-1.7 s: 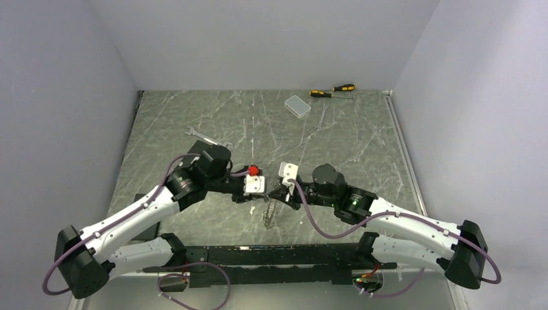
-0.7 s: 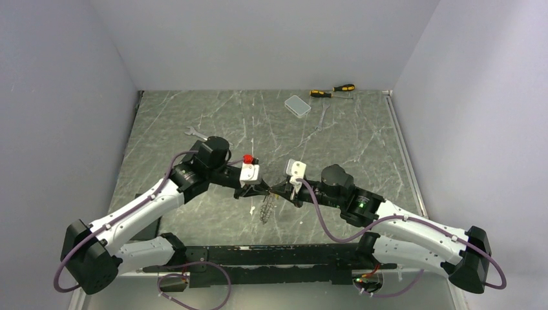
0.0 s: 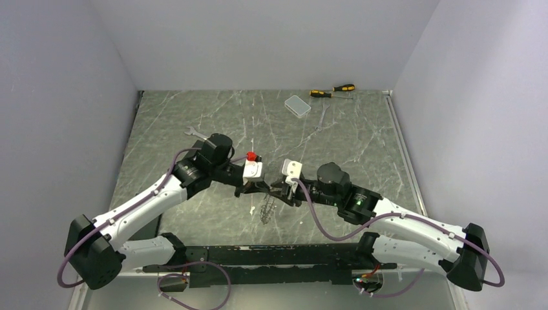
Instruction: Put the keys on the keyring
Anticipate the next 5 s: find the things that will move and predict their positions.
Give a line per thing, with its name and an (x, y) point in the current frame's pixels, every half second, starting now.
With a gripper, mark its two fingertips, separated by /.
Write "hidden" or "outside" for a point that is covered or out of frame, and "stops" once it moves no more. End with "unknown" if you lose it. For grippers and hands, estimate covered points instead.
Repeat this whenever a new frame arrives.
large metal keyring disc: (268, 206) (267, 206) (266, 206) (266, 206) (264, 205) (266, 203) (268, 199) stops
robot's left gripper: (270, 190)/(270, 190) (266, 191)/(266, 191) (266, 192)/(266, 192) (266, 192)/(266, 192) (266, 181)/(265, 194) (264, 170)/(264, 185) (268, 175)/(267, 183) (268, 181)/(268, 181) (269, 180)/(269, 180) (269, 179)/(269, 180) (268, 175)/(267, 185)
robot's right gripper: (269, 193)/(271, 186) (271, 194)/(273, 183) (267, 192)/(269, 185) (266, 190)/(266, 189) (266, 188)/(266, 188) (270, 183)/(270, 183) (272, 182)/(272, 181) (271, 180)/(272, 180) stops

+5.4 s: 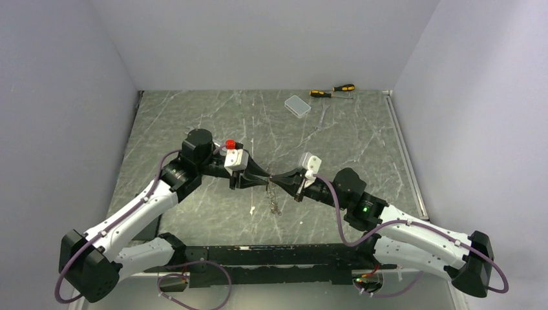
large metal keyring disc: (272, 195) (270, 197) (264, 200) (263, 201) (262, 202) (261, 199) (262, 201) (262, 200) (266, 199) (269, 198) (279, 193)
robot's left gripper: (269, 176)/(268, 183) (270, 180)/(270, 180) (266, 183)/(266, 183) (264, 184)/(264, 184) (264, 185)/(264, 185) (263, 187)/(263, 187) (265, 176)/(264, 188) (265, 175)/(264, 183) (267, 177)/(266, 183) stops
robot's right gripper: (270, 177)/(270, 177) (270, 177)/(270, 177) (268, 185)/(272, 176) (266, 188)/(269, 177) (263, 188)/(265, 182) (264, 187)/(264, 187) (266, 185)/(266, 185) (269, 183)/(269, 183) stops

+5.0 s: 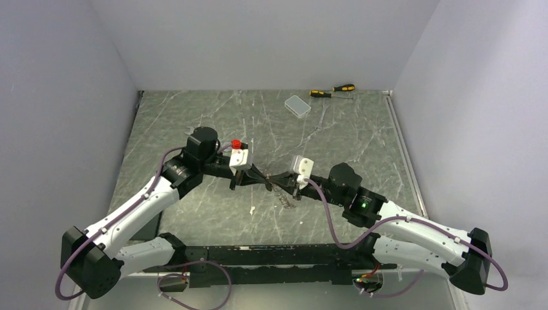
robot's left gripper: (268, 181)/(268, 181) (266, 185)/(266, 185) (266, 186)/(266, 186) (265, 187)/(265, 187) (265, 183)/(265, 188) (265, 166)/(266, 181) (268, 166)/(268, 175) (269, 172)/(269, 177) (271, 176)/(271, 179) stops
robot's right gripper: (268, 179)/(268, 178) (269, 184)/(271, 174) (265, 188)/(266, 180) (264, 185)/(265, 183) (267, 184)/(267, 183) (274, 177)/(274, 176) (279, 175)/(279, 174) (276, 175)/(276, 175) (275, 176)/(275, 176) (275, 176)/(275, 175) (274, 172)/(274, 172)

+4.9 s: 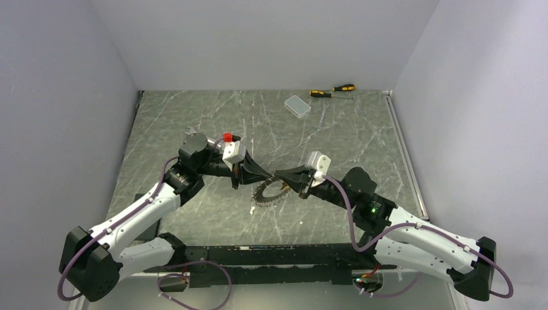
large metal keyring disc: (271, 190) (271, 193) (271, 194) (271, 194) (268, 190) (266, 187) (261, 184) (256, 181) (257, 182) (263, 188) (267, 196)
yellow-headed key: (284, 187) (277, 182) hidden hidden hidden (273, 181) (268, 174) (264, 168) hidden hidden (268, 184)
robot's left gripper: (272, 178)/(272, 178) (272, 177)/(272, 180) (272, 175)/(271, 182) (273, 170)/(272, 188) (275, 180)/(275, 183) (275, 181)/(275, 181) (275, 180)/(275, 180) (263, 168)/(263, 168) (257, 167)/(257, 167) (261, 171)/(261, 171) (262, 173)/(262, 173)
robot's right gripper: (274, 172)/(274, 172) (273, 172)/(273, 172) (271, 174)/(271, 174) (271, 173)/(271, 173) (271, 172)/(271, 172) (272, 172)/(272, 172) (273, 170)/(273, 170) (274, 182)/(284, 163) (274, 179)/(283, 163) (262, 173)/(266, 163) (261, 172)/(262, 168)

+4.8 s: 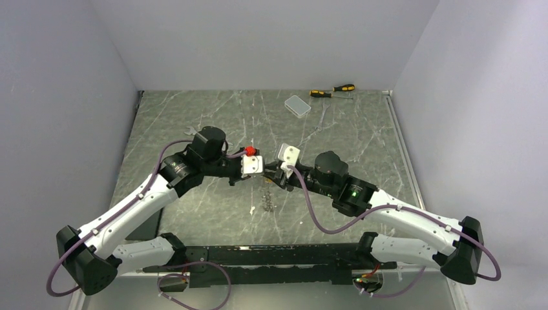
large metal keyring disc: (268, 193) (265, 203) (277, 214) (279, 215) (279, 215) (276, 218) (273, 211) (273, 207) stops
yellow-headed key: (267, 181) (271, 192) (281, 209) (285, 211) (288, 212) (286, 216) (283, 207) (281, 201) stops
black-headed key: hidden hidden (288, 208) (292, 212) (295, 215) hidden hidden (282, 190) stops
robot's left gripper: (262, 172)/(262, 172) (262, 170)/(262, 174) (256, 159)/(258, 180) (256, 162)/(260, 181) (247, 162)/(256, 177) (238, 154)/(249, 168) (236, 150)/(247, 164) (232, 146)/(244, 159) (227, 141)/(242, 156) (205, 130)/(229, 142) (188, 125)/(215, 131)
robot's right gripper: (261, 172)/(262, 167) (260, 172)/(262, 168) (274, 170)/(275, 170) (285, 174)/(291, 168) (287, 202)/(303, 195) (288, 211)/(296, 208) (281, 199)/(284, 198) (286, 171)/(291, 169) (286, 158)/(306, 151) (309, 138)/(336, 137) (321, 150)/(347, 151)

